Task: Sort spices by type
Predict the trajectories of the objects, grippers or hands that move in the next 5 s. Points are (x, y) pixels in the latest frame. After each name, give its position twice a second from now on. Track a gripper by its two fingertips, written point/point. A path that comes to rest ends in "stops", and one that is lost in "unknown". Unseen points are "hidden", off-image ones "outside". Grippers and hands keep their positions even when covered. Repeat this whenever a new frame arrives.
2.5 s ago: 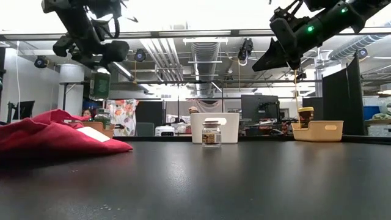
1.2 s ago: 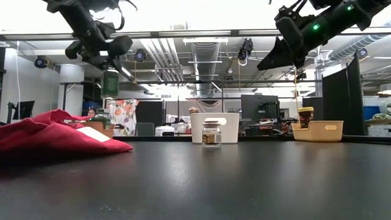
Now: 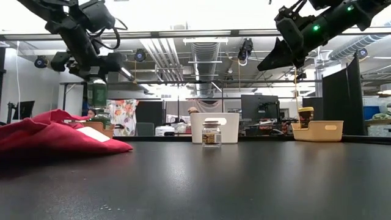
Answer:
green herb jar with blue lid: (97, 92) (96, 95) (95, 99) (93, 102) (91, 107) (90, 109) (90, 109) (89, 110) (90, 113) (90, 117) (90, 121)
left gripper: (88, 85)/(106, 85) (87, 88)/(105, 88) (85, 92)/(104, 91) (84, 95)/(103, 95) (82, 100)/(101, 100) (81, 103)/(100, 103) (81, 103)/(100, 103) (80, 103)/(99, 103) (81, 105)/(99, 106) (81, 109)/(99, 109) (82, 112)/(100, 112)
right gripper: (257, 67)/(260, 70) (257, 67)/(260, 70) (258, 68)/(260, 71) (258, 69)/(260, 72) (259, 70)/(261, 74) (259, 70)/(261, 74) (259, 70)/(261, 74) (259, 71)/(261, 74) (260, 72)/(262, 75) stops

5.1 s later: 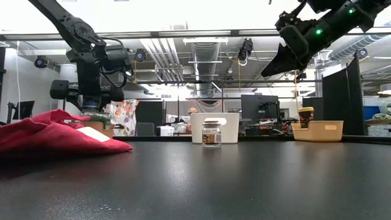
left gripper: (82, 113)/(100, 113) (81, 108)/(100, 109) (88, 98)/(107, 98) (105, 79)/(123, 75) (122, 46)/(130, 37) (119, 42)/(120, 26) (108, 36)/(104, 18) (103, 28)/(95, 10) (106, 19)/(97, 4) (106, 17)/(98, 6) (106, 19)/(100, 7)
right gripper: (261, 73)/(263, 77) (261, 73)/(263, 77) (261, 75)/(263, 78) (261, 78)/(263, 82) (246, 86)/(248, 90) (221, 68)/(224, 72) (265, 61)/(269, 63) (276, 67)/(280, 68) (240, 95)/(246, 96) (215, 117)/(230, 119) (203, 128)/(224, 129)

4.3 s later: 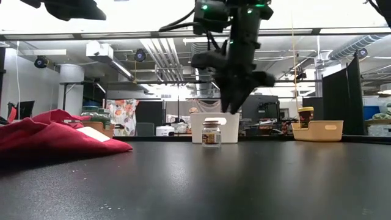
small clear glass spice jar: (211, 134) (211, 134) (210, 134) (206, 134) (206, 134) (206, 134) (206, 134) (206, 130) (204, 110) (201, 71) hidden
left gripper: (106, 18)/(97, 5) (106, 17)/(100, 8) (106, 21)/(101, 5) (108, 34)/(104, 20) (108, 33)/(103, 19) (108, 32)/(103, 20) (109, 26)/(108, 18) (109, 23)/(110, 16) stops
right gripper: (224, 112)/(233, 114) (201, 124)/(225, 126) (206, 133)/(222, 133) (211, 135)/(214, 134) (222, 126)/(225, 126) (195, 105)/(213, 107) (197, 129)/(216, 129) (196, 140)/(216, 139) (194, 119)/(211, 119) (192, 82)/(207, 85) (196, 102)/(212, 104)

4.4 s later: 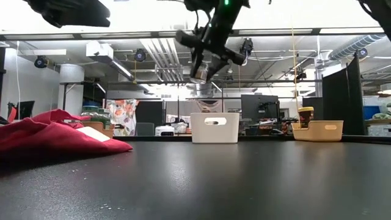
left gripper: (109, 25)/(110, 13) (109, 25)/(110, 13) (109, 25)/(110, 13) (109, 25)/(110, 13) (109, 25)/(110, 13) (109, 25)/(110, 13) (109, 27)/(109, 12) (107, 32)/(105, 7) (105, 37)/(102, 2) outside outside
right gripper: (191, 78)/(206, 81) (196, 98)/(211, 100) (200, 118)/(216, 119) (203, 133)/(220, 133) (202, 127)/(219, 128) (202, 121)/(218, 122) (202, 108)/(218, 110) (206, 86)/(218, 90) (210, 64)/(218, 70) (199, 54)/(207, 60) (195, 42)/(202, 52)

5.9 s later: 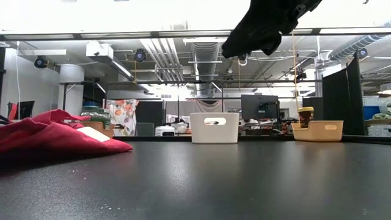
right gripper: (222, 48)/(224, 56) (268, 49)/(271, 52) (367, 25)/(370, 26) outside outside outside outside outside outside outside outside

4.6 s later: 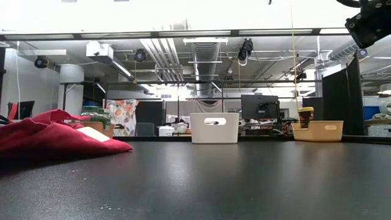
dark brown bottle with yellow cap: hidden hidden (333, 45) (302, 51) (286, 59) (296, 68) (306, 82) (311, 93) (311, 96) (311, 99) (313, 106)
right gripper: outside outside (327, 42)/(342, 42) (295, 48)/(310, 49) (280, 57)/(293, 57) (291, 66)/(302, 67) (301, 82)/(311, 81) (305, 94)/(316, 92) (305, 97)/(316, 95) (306, 101)/(317, 98) (307, 107)/(318, 104)

